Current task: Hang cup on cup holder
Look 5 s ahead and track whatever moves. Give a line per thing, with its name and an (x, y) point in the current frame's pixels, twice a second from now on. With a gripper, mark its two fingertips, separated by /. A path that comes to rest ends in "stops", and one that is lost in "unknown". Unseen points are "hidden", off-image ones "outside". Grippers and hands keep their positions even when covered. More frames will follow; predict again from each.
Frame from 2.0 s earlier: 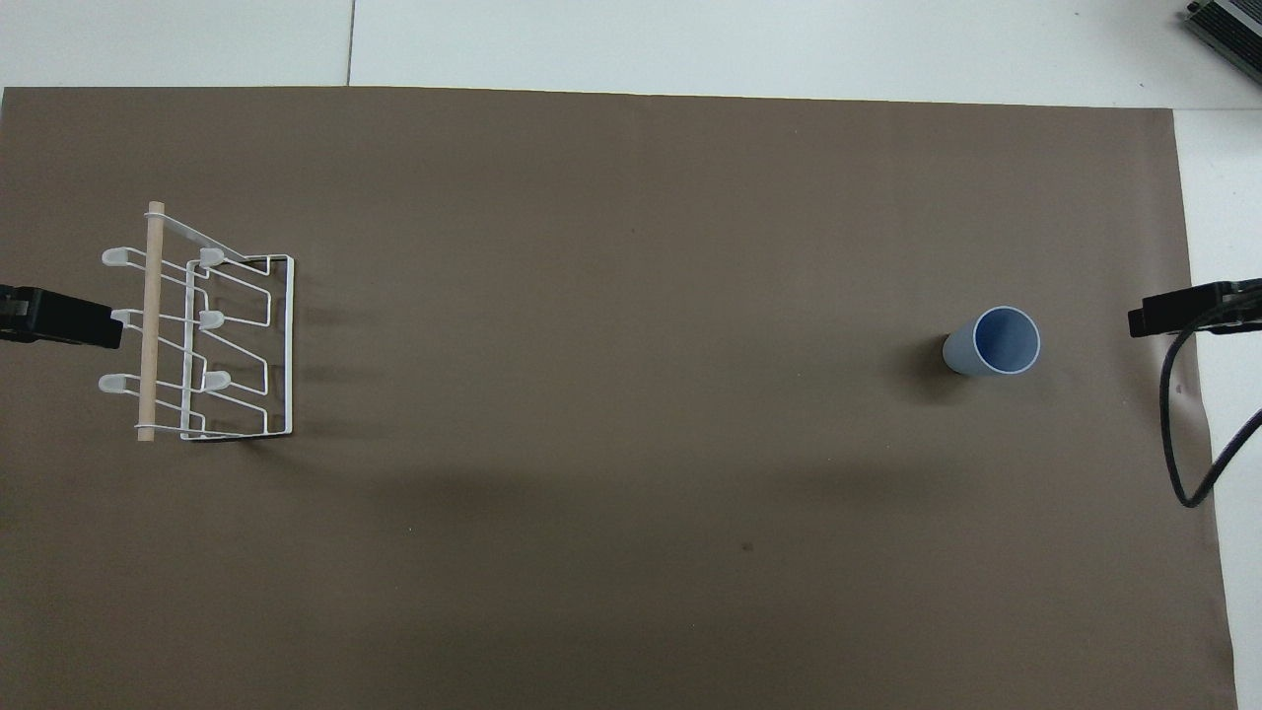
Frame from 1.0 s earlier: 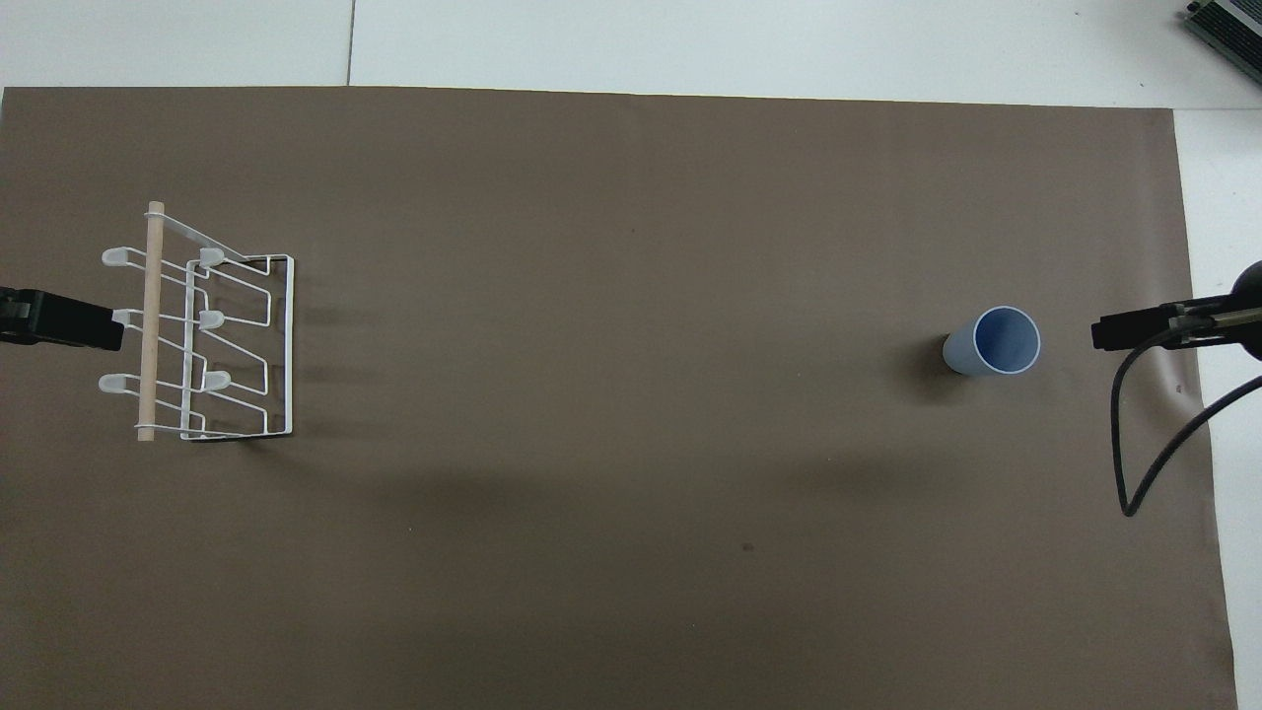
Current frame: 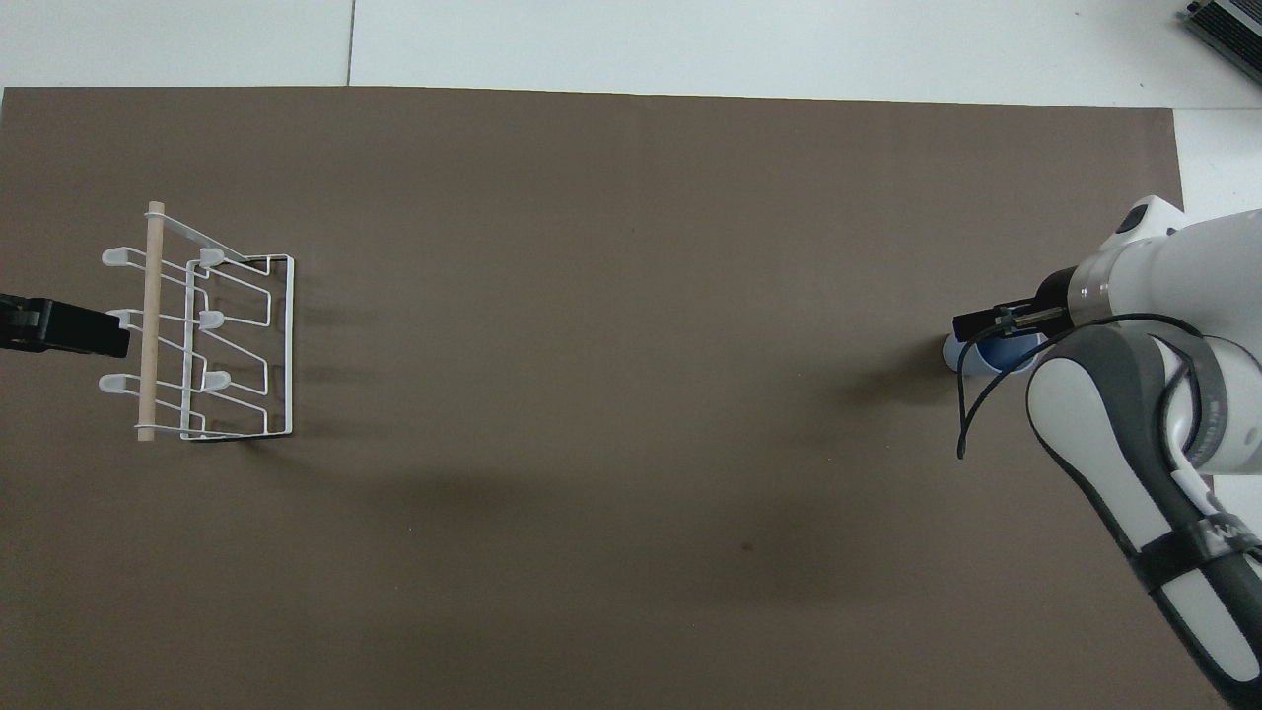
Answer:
blue cup: (992, 341) (992, 341) (992, 341) (995, 346) (1002, 355) (1010, 355) (1082, 346) (1108, 355) (984, 352) (862, 340) (734, 330)
robot's left gripper: (112, 341)/outside (116, 345)/(3, 335) (119, 348)/(6, 338) (128, 353)/(16, 343) (128, 355)/(16, 345) (125, 356)/(13, 346) (148, 354)/(40, 356) (208, 366)/(112, 403) (267, 316)/(212, 404) (335, 257)/(321, 373) (467, 263)/(467, 385)
robot's right gripper: (1034, 315)/(960, 328) (996, 343)/(927, 357) (985, 357)/(923, 369) (983, 361)/(964, 364) (974, 364)/(970, 364) (990, 358)/(986, 358) (1055, 355)/(1050, 355) (1074, 374)/(1069, 375) (947, 364)/(944, 365) (839, 354)/(836, 356) (699, 329)/(696, 329)

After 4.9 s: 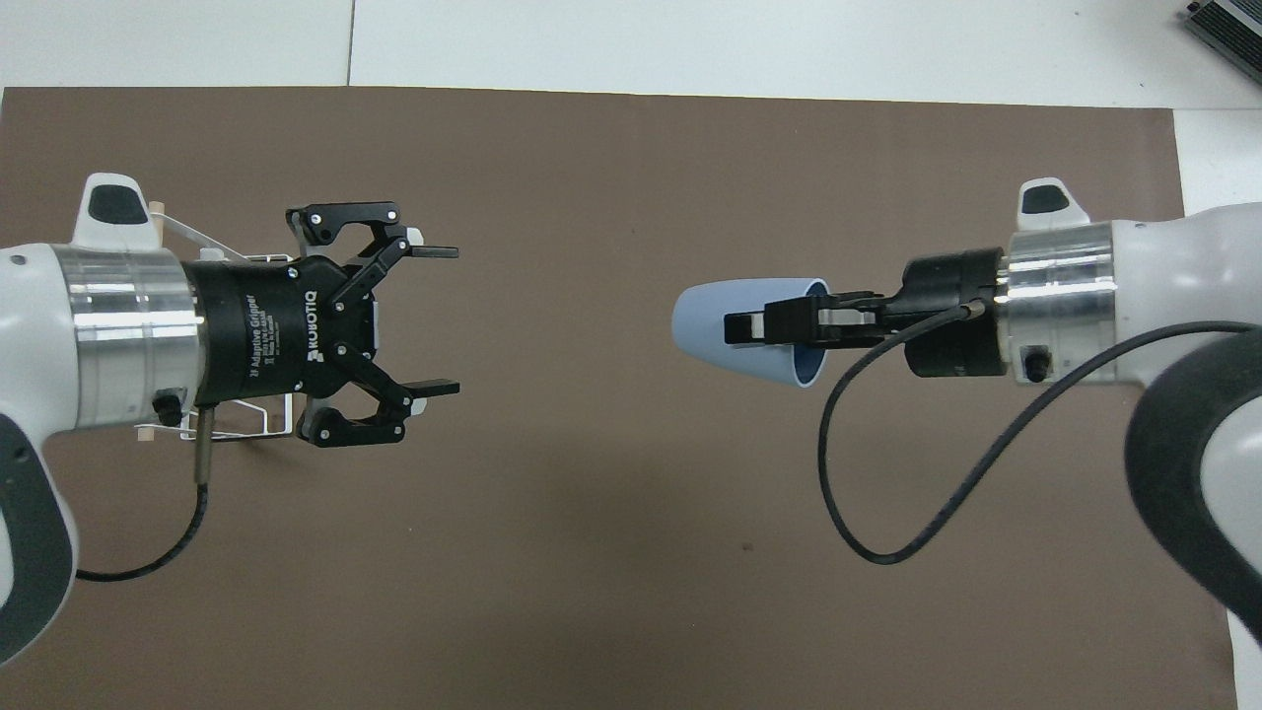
blue cup: (749, 329) (676, 333) (579, 338) (566, 339) (566, 339) (566, 339) (568, 338) (576, 333) (573, 332) (549, 322) (480, 308)
robot's left gripper: (439, 254)/(440, 376) (522, 289)/(519, 409) (490, 260)/(498, 379) (491, 246)/(489, 362) (493, 238)/(490, 352) (517, 242)/(514, 354) (541, 256)/(535, 364) (545, 269)/(541, 353) (541, 267)/(537, 351) (515, 255)/(514, 339) (435, 246)/(429, 326)
robot's right gripper: (735, 332)/(732, 331) (592, 336)/(588, 335) (538, 329)/(534, 327) (539, 328)/(535, 326) (540, 328)/(536, 326) (540, 328)/(537, 326) (542, 328)/(538, 326) (549, 321)/(545, 319) (553, 324)/(541, 317) (591, 339)/(533, 307) (668, 315)/(587, 328)

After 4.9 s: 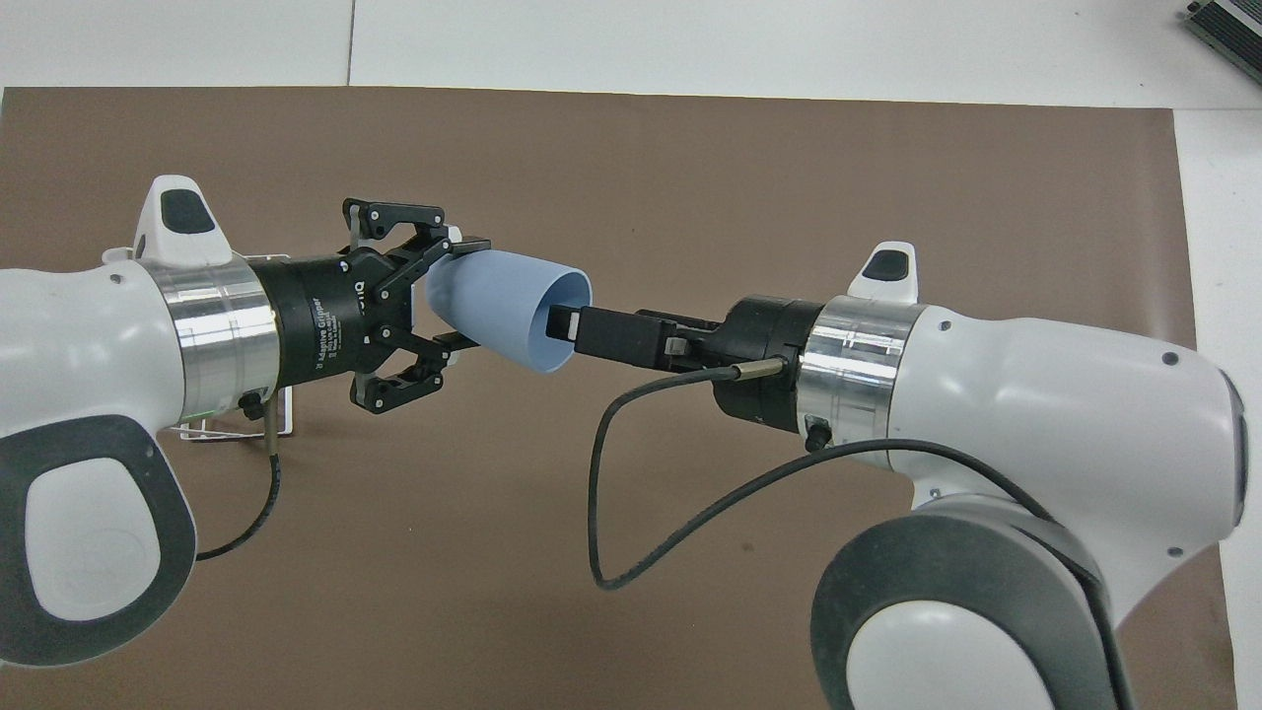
blue cup: (509, 308) (374, 308) (314, 301) (179, 238) (130, 206) (166, 226) (195, 249) (193, 250) (183, 240) (175, 231) (205, 245)
robot's left gripper: (460, 245)/(458, 327) (351, 245)/(332, 316) (216, 224)/(168, 282) (119, 161)/(45, 203) (119, 127)/(48, 166) (168, 172)/(106, 211) (174, 189)/(114, 229) (167, 185)/(105, 224) (146, 166)/(83, 205) (162, 171)/(104, 210) (180, 185)/(124, 223)
robot's right gripper: (647, 321)/(567, 323) (772, 310)/(690, 356) (960, 319)/(875, 367) (1087, 313)/(981, 334) (1107, 320)/(1007, 320) (1088, 318)/(992, 325) stops

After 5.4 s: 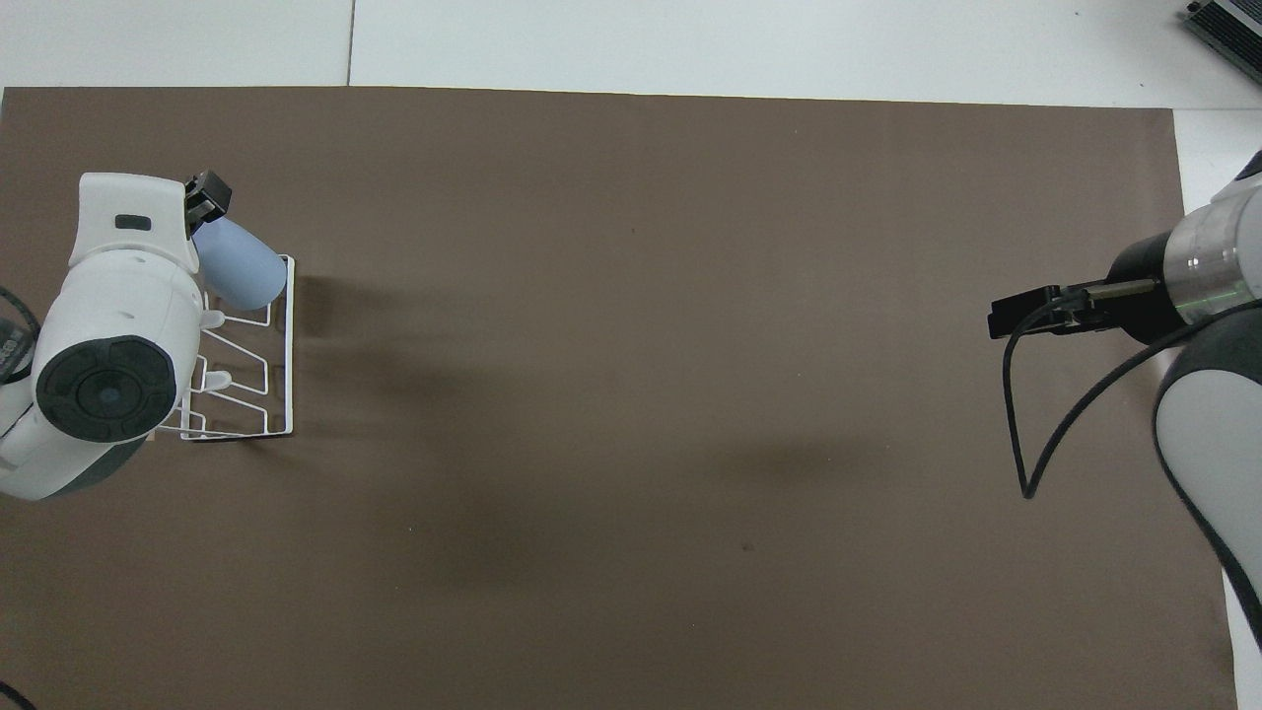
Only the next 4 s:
robot's left gripper: (190, 183)/(121, 233) (200, 180)/(130, 232) (231, 155)/(173, 218) (239, 137)/(181, 213) (180, 139)/(97, 214) (124, 243)/(7, 284) (117, 332)/outside (139, 333)/(22, 328) (143, 334)/(27, 330)

